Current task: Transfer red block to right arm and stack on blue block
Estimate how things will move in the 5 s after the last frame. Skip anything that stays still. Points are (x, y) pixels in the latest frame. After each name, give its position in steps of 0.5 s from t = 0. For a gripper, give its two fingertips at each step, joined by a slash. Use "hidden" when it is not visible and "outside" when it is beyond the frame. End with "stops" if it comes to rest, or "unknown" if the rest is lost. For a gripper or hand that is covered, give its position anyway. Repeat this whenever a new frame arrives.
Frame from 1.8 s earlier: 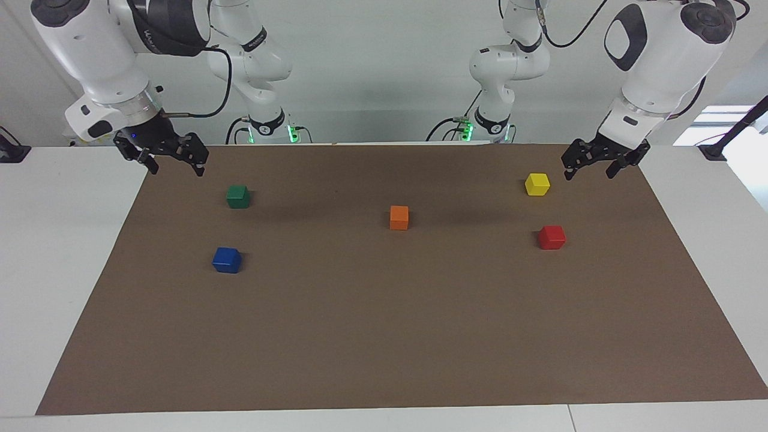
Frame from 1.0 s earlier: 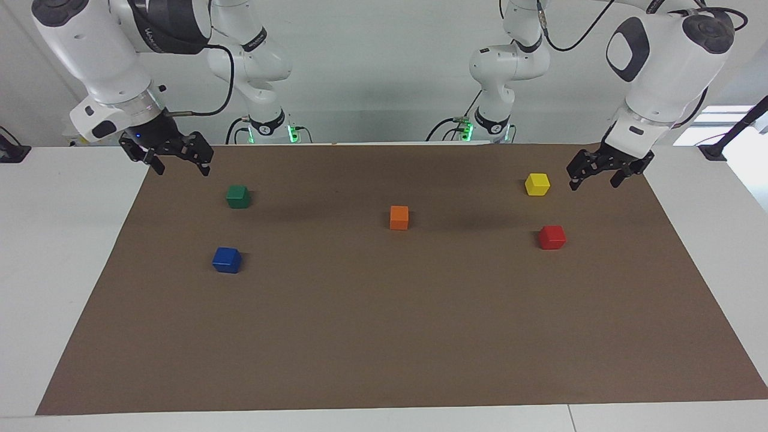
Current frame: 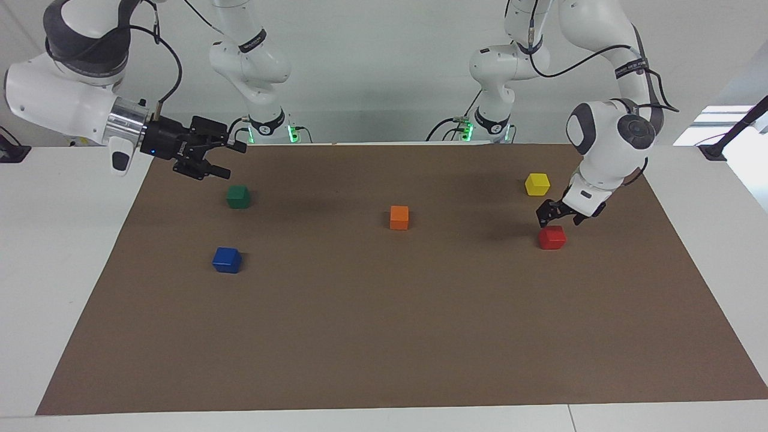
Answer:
red block: (552, 238) (552, 238) (552, 238) (552, 238) (552, 228) (526, 194) (474, 158) (435, 151) (404, 148) (388, 149) (381, 153)
robot's left gripper: (543, 225)/(575, 222) (543, 230)/(574, 227) (540, 235)/(570, 232) (538, 238)/(567, 236) (540, 236)/(557, 233) (525, 204)/(536, 195) (458, 160)/(464, 147) (432, 161)/(431, 144) (402, 164)/(395, 145) (386, 160)/(380, 142) (378, 166)/(372, 149)
robot's right gripper: (234, 175)/(248, 151) (274, 166)/(268, 137) (312, 174)/(288, 151) (338, 179)/(314, 155) (349, 183)/(327, 159) (359, 179)/(337, 158) (374, 172)/(353, 153) (385, 171)/(363, 152) (387, 172)/(367, 154) stops

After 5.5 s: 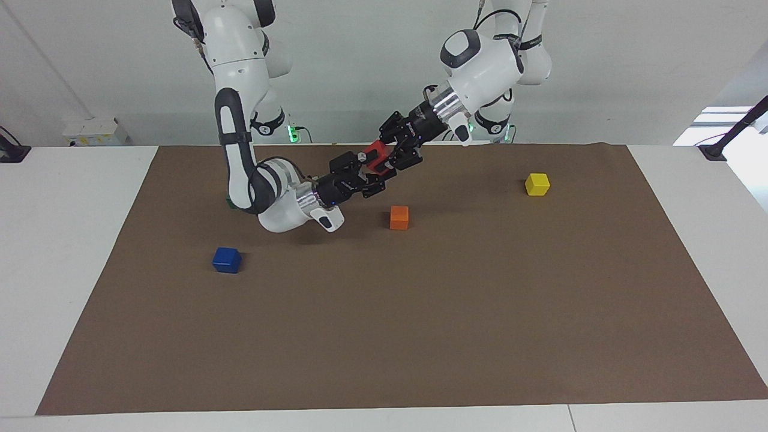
red block: (378, 156) (377, 156) (379, 158) (382, 160) (368, 158) (318, 151) (256, 140) (198, 131) (176, 160) (185, 212) (194, 236)
robot's left gripper: (376, 169)/(370, 153) (376, 169)/(370, 152) (394, 178)/(382, 150) (437, 190)/(425, 159) (484, 193)/(481, 169) (518, 193)/(539, 185) (561, 184)/(595, 180) (582, 161)/(621, 158) (582, 170)/(620, 166) (577, 171)/(615, 168) (563, 169)/(603, 169)
robot's right gripper: (395, 170)/(377, 153) (396, 168)/(384, 157) (397, 170)/(386, 158) (398, 171)/(387, 159) (391, 172)/(385, 159) (328, 171)/(329, 156) (259, 159)/(272, 145) (185, 146)/(207, 140) (170, 176)/(196, 175) (179, 224)/(204, 224) (185, 254)/(209, 254)

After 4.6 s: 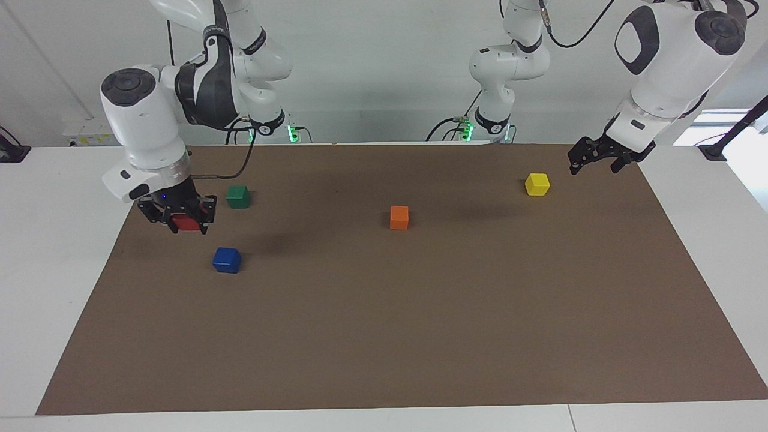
red block: (186, 218) (195, 238) (204, 249) (213, 253) (217, 255) stops
robot's right gripper: (179, 229)/(205, 230) (186, 255)/(210, 256) (197, 261)/(219, 262) (205, 264)/(226, 266) (209, 267)/(230, 268) (210, 265)/(231, 267) (210, 265)/(231, 267) (210, 265)/(231, 267) (208, 264)/(234, 266) (204, 260)/(237, 263) (199, 244)/(236, 247)

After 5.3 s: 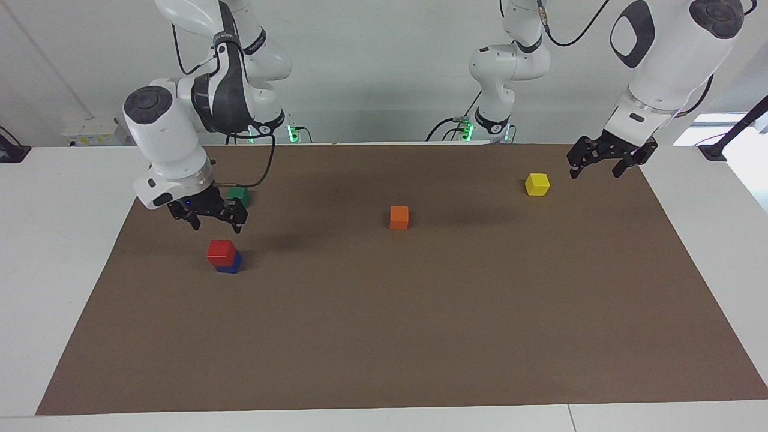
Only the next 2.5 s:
robot's right gripper: (201, 226)/(238, 229) (183, 173)/(224, 175) (171, 175)/(213, 177) stops

